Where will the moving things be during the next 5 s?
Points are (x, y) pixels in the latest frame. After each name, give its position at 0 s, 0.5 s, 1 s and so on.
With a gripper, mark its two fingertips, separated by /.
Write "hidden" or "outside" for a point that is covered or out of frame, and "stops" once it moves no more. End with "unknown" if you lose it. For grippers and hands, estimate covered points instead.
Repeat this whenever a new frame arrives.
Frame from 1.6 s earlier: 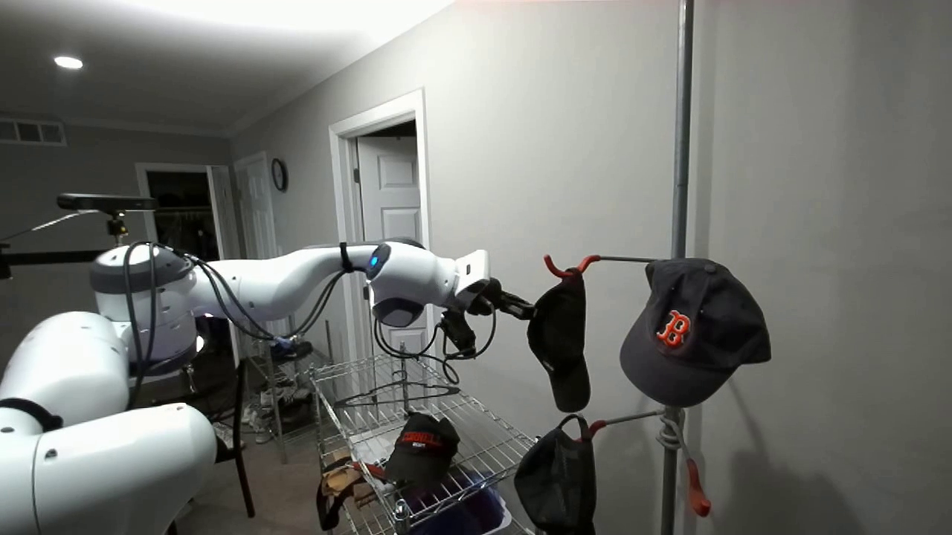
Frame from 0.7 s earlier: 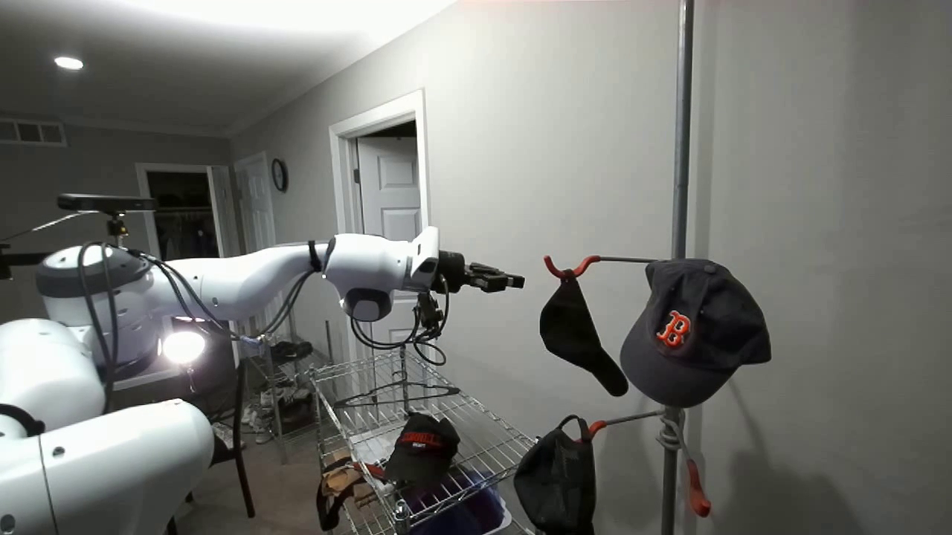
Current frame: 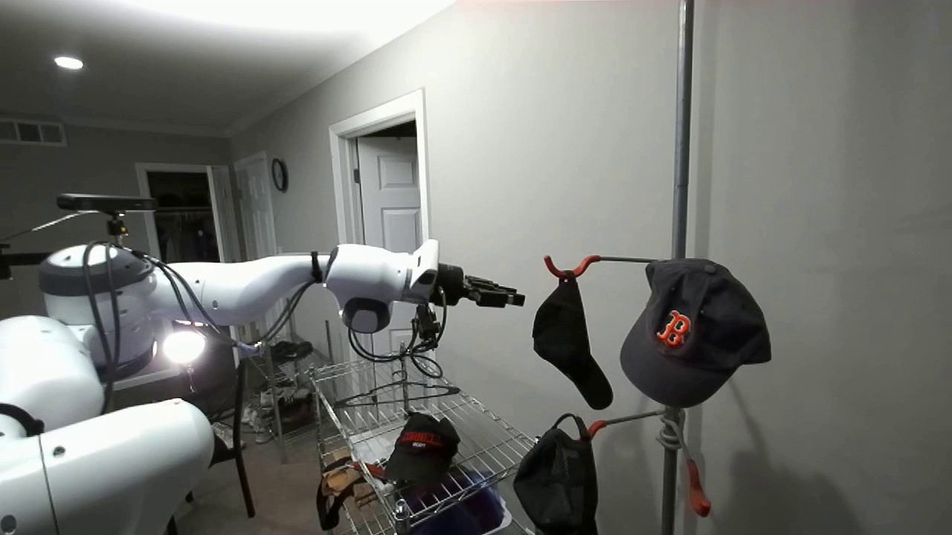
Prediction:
black baseball cap: (568, 340) (568, 341) (568, 343) (570, 343) (574, 343) (565, 333) (546, 316) (525, 290) (511, 287) (496, 316) (477, 350)
gripper: (523, 300)/(516, 294) (530, 323)/(516, 313) (537, 333)/(521, 323) (551, 341)/(537, 333) (555, 344)/(550, 341) (552, 333)/(549, 331) (535, 300)/(532, 298) (514, 278)/(511, 276) (495, 265)/(492, 263) (487, 293)/(484, 292) (467, 333)/(463, 332)

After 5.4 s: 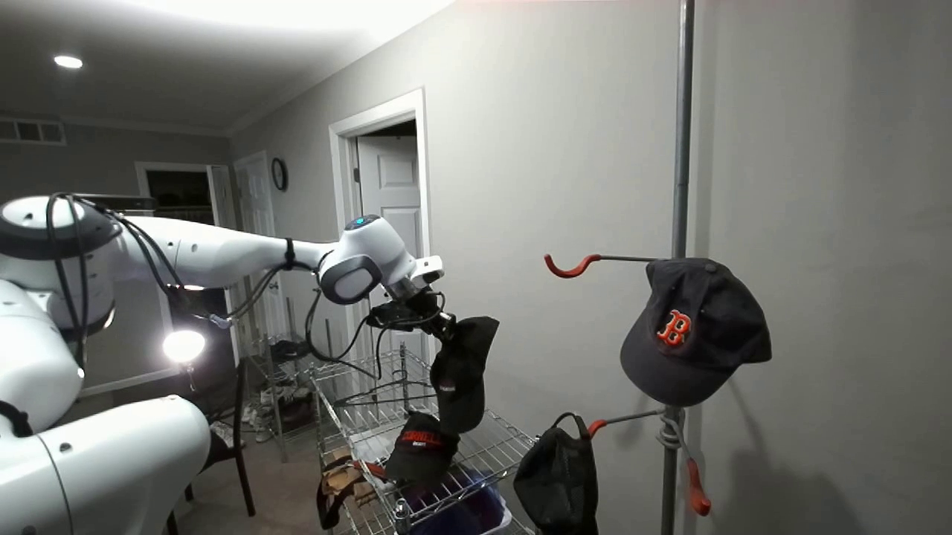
black baseball cap: (463, 372) (442, 384) (428, 396) (416, 408) (413, 412) (422, 414) (430, 424) stops
gripper: (454, 347)/(450, 346) (436, 355)/(432, 354) (426, 364)/(422, 363) (414, 374)/(410, 372) (410, 381)/(406, 379) (423, 380)/(420, 378) (439, 383)/(425, 377) (467, 374)/(442, 365) (503, 380)/(480, 367) (553, 389)/(531, 369) (594, 418)/(577, 385)

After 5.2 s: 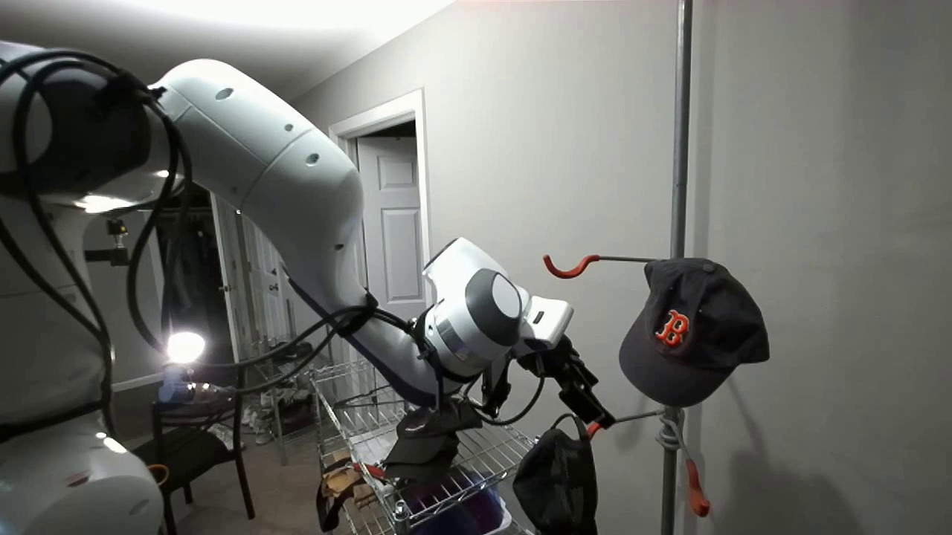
navy cap with red B logo: (693, 333) (693, 333) (693, 333) (693, 333) (693, 331) (695, 328) (698, 324) (699, 314) (685, 295) (656, 274) (631, 261)
black cap with back strap: (558, 483) (558, 483) (558, 483) (558, 483) (558, 483) (558, 483) (558, 483) (558, 483) (549, 487) (528, 497) (514, 503)
metal hat stand with red hooks: (672, 276) (672, 276) (672, 276) (672, 276) (672, 276) (672, 276) (672, 276) (673, 276) (667, 278) (649, 280) (637, 282)
gripper: (610, 422)/(595, 386) (642, 402)/(627, 361) (667, 354)/(648, 313) (685, 311)/(660, 274) (681, 327)/(663, 288) (690, 309)/(673, 272) (692, 302)/(683, 284) (693, 286)/(689, 278) (675, 267)/(670, 260) (641, 232)/(635, 228) (602, 224)/(597, 221)

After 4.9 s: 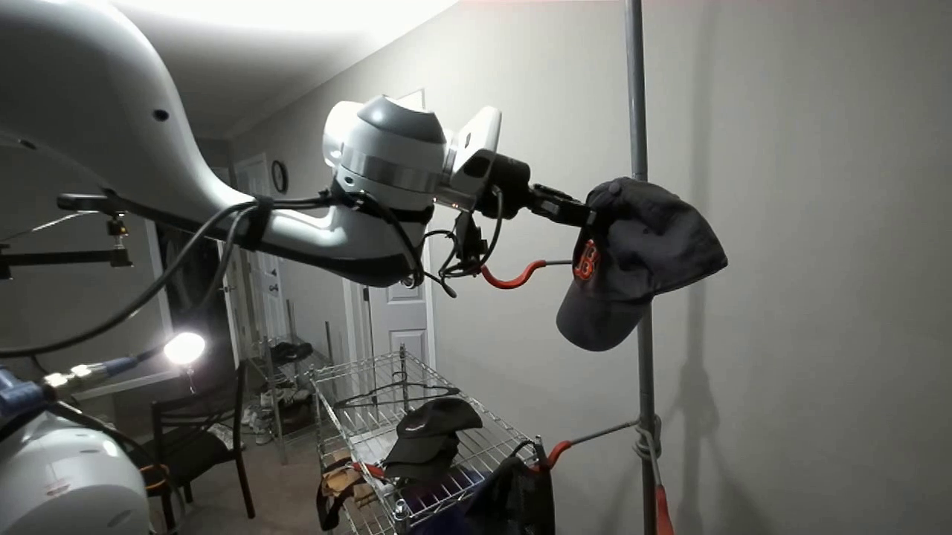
navy cap with red B logo: (635, 259) (625, 268) (651, 286) (666, 304) (678, 322) (690, 339) (689, 342) (711, 339) (700, 340) (703, 340) (712, 336)
black cap with back strap: (512, 504) (524, 501) (530, 497) (538, 493) (546, 488) (554, 484) stops
metal hat stand with red hooks: (637, 282) (641, 281) (651, 280) (659, 278) (665, 277) stops
gripper: (609, 221)/(604, 218) (599, 231)/(594, 229) (632, 248)/(627, 243) (648, 283)/(644, 277) (654, 297)/(650, 290) (664, 330)/(655, 316) (678, 377)/(659, 345) (681, 369)/(653, 337) (652, 345)/(620, 319) (656, 325)/(623, 300) (690, 286)/(661, 261)

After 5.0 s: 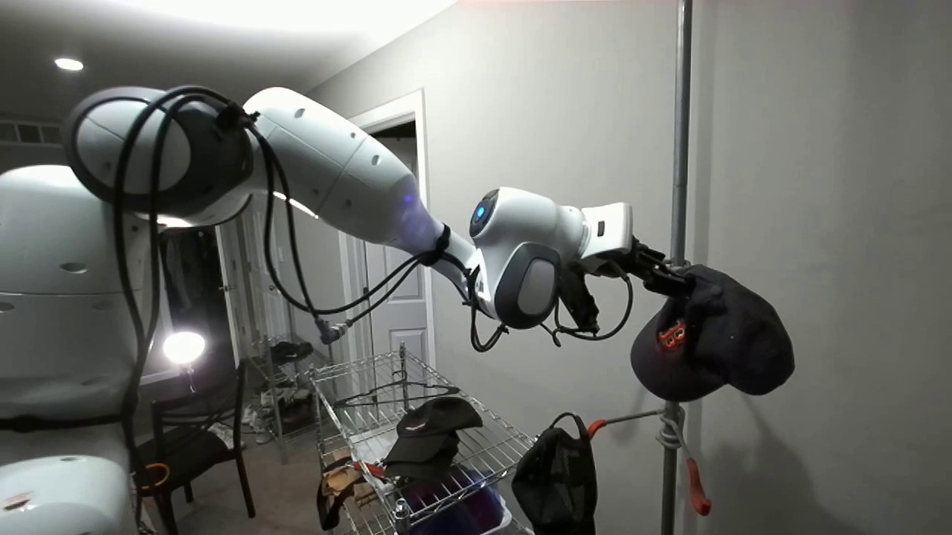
navy cap with red B logo: (712, 336) (720, 332) (701, 322) (706, 290) (689, 260) (630, 269) (572, 311) (539, 350) (501, 376) (462, 382) (426, 398)
gripper: (690, 286)/(661, 261) (687, 292)/(675, 281) (685, 270)/(684, 269) (687, 230)/(685, 229) (666, 198)/(664, 197) (603, 207)/(602, 206) (554, 258)/(553, 257) (526, 299)/(525, 298) (494, 333)/(492, 332) (457, 340)/(456, 340) (418, 362)/(416, 361)

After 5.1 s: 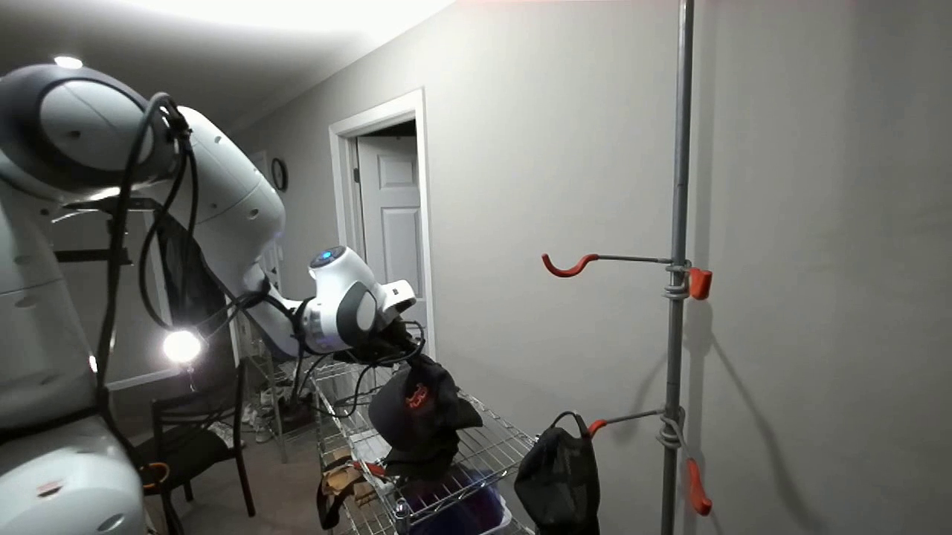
navy cap with red B logo: (416, 403) (433, 370) (445, 357) (440, 380) (432, 418) (430, 428) stops
gripper: (416, 365)/(415, 365) (436, 335)/(434, 336) (439, 319)/(438, 319) (437, 345)/(435, 345) (408, 397)/(407, 397) (411, 405)/(403, 406) (402, 390)/(382, 386) (441, 356)/(417, 353) (504, 364)/(482, 355) (539, 416)/(516, 396) (555, 465)/(528, 435)

